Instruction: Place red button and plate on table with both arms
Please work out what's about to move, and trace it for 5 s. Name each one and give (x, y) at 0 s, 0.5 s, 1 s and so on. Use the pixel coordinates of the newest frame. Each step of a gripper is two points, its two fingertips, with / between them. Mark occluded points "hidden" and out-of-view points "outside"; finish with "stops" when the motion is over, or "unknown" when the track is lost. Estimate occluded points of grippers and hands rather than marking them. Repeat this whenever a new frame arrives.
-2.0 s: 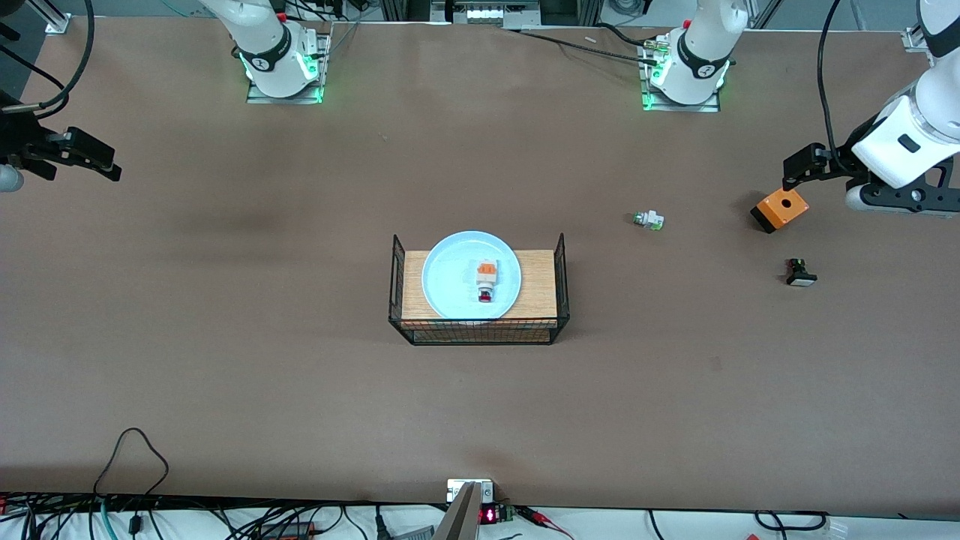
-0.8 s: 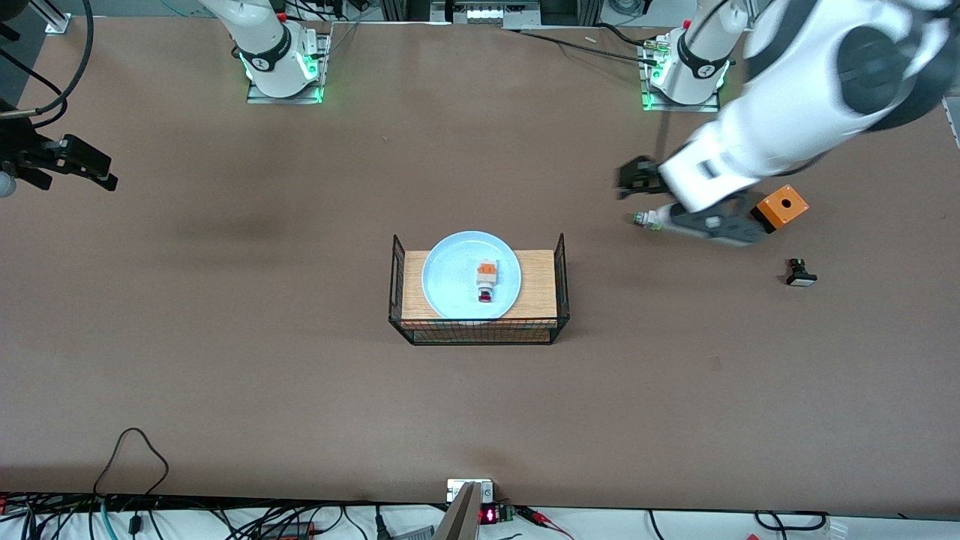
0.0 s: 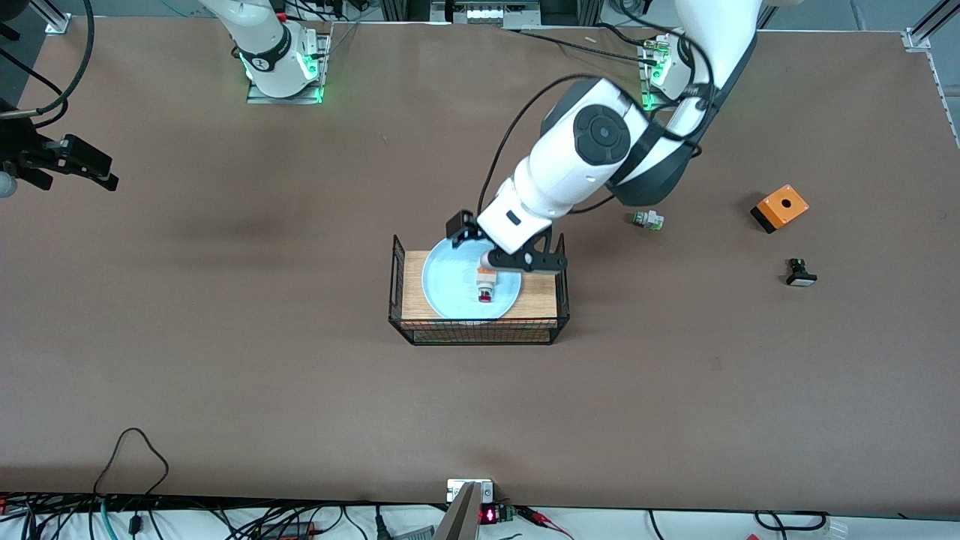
red push button with white and orange body: (486, 280) (486, 280) (486, 280) (486, 280) (482, 279) (499, 248) hidden (756, 276) (739, 282) (729, 283) (726, 281)
robot's left gripper: (455, 242)/(501, 246) (454, 265)/(501, 272) (459, 271)/(505, 280) (458, 272)/(502, 279) (471, 278)/(490, 282) (483, 249)/(505, 252) (611, 225)/(635, 227) (741, 270)/(764, 274) (728, 285)/(746, 289) (715, 282)/(732, 285) (712, 281)/(748, 289)
robot's right gripper: (52, 184)/(112, 186) (54, 183)/(114, 184) (53, 182)/(113, 183) (53, 182)/(113, 183) (53, 182)/(113, 183) (54, 183)/(114, 184) (90, 176)/(144, 184) (268, 164)/(317, 182) (369, 191)/(409, 215) (417, 220)/(447, 251) (423, 235)/(450, 265)

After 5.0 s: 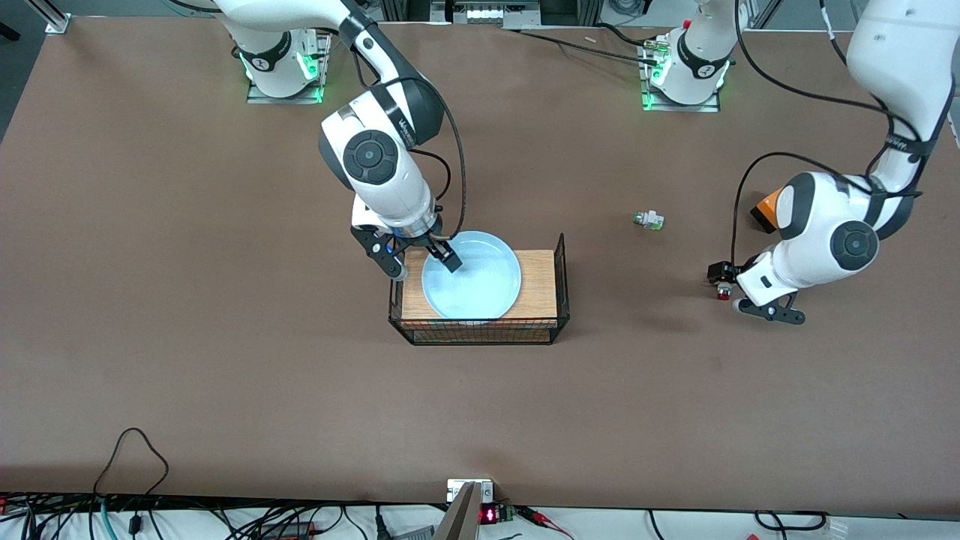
light blue plate: (471, 278) (472, 278) (477, 279) (475, 269) (420, 267) (283, 278) (222, 264) (258, 267) stops
robot's left gripper: (712, 280)/(749, 288) (728, 240)/(779, 249) (767, 196)/(827, 202) (778, 199)/(836, 203) (792, 193)/(852, 196) (791, 194)/(852, 197) (791, 202)/(852, 205) (794, 214)/(854, 217) stops
robot's right gripper: (423, 236)/(450, 265) (437, 252)/(443, 259) (445, 252)/(446, 253) (445, 233)/(446, 234) (381, 234)/(382, 235) (232, 258)/(234, 259) (175, 258)/(176, 258) (218, 263)/(219, 263) (201, 265)/(215, 263) (156, 249)/(200, 248) (88, 207)/(144, 211)

